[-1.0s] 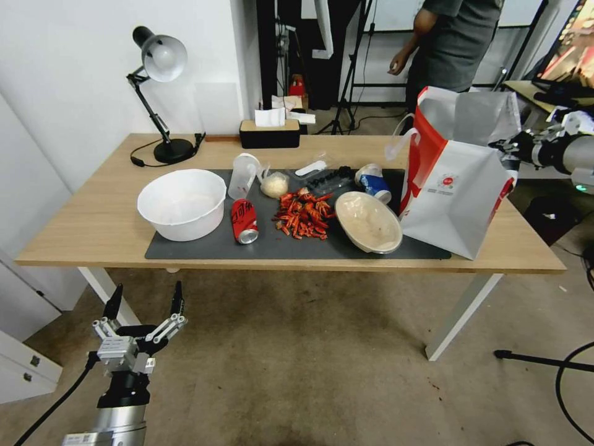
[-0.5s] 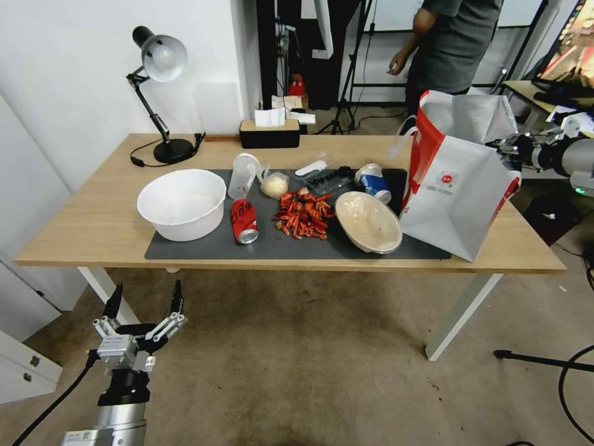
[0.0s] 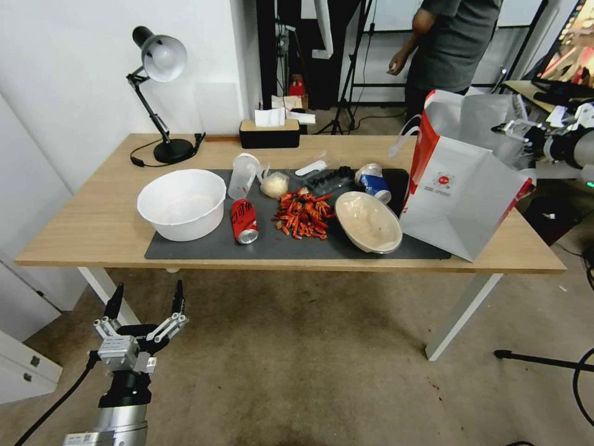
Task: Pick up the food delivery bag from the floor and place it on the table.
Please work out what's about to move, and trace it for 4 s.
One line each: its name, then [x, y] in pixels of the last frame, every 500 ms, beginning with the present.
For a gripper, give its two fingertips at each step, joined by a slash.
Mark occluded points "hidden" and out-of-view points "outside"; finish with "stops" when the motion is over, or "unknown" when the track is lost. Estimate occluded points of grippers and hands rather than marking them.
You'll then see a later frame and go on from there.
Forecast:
robot's left gripper: [123, 285]/[180, 282] [122, 284]/[179, 281] [119, 281]/[177, 278] [99, 262]/[161, 258] [95, 254]/[158, 251] [104, 263]/[163, 259] [114, 284]/[171, 282] stops
robot's right gripper: [529, 146]/[498, 125] [558, 131]/[518, 108] outside/[550, 87] [562, 89]/[514, 83] [517, 184]/[467, 186] [510, 241]/[463, 237] [507, 238]/[460, 236] [493, 248]/[448, 245] [493, 248]/[448, 245]

